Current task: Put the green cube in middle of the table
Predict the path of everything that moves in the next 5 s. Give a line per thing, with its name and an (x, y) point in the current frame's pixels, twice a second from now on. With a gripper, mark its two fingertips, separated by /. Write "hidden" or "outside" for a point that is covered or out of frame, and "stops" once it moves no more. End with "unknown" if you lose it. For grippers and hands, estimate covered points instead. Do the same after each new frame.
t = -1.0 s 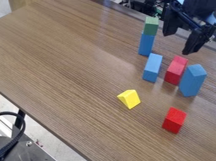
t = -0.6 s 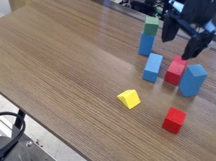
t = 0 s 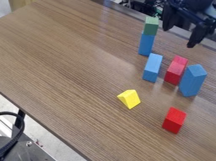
green cube: (151, 26) (151, 26) (151, 26) (151, 26) (152, 26) (153, 26) (152, 25) (150, 22) (134, 26) (114, 31) (103, 35)
black robot gripper: (165, 30)/(189, 47) (159, 36)/(185, 49) (150, 33)/(176, 43) (141, 29)/(167, 36) (140, 28)/(164, 34) (141, 28)/(164, 34) (142, 28)/(162, 32) (140, 26)/(158, 30) (125, 31)/(142, 33) (106, 36)/(122, 39) (94, 39)/(110, 42)

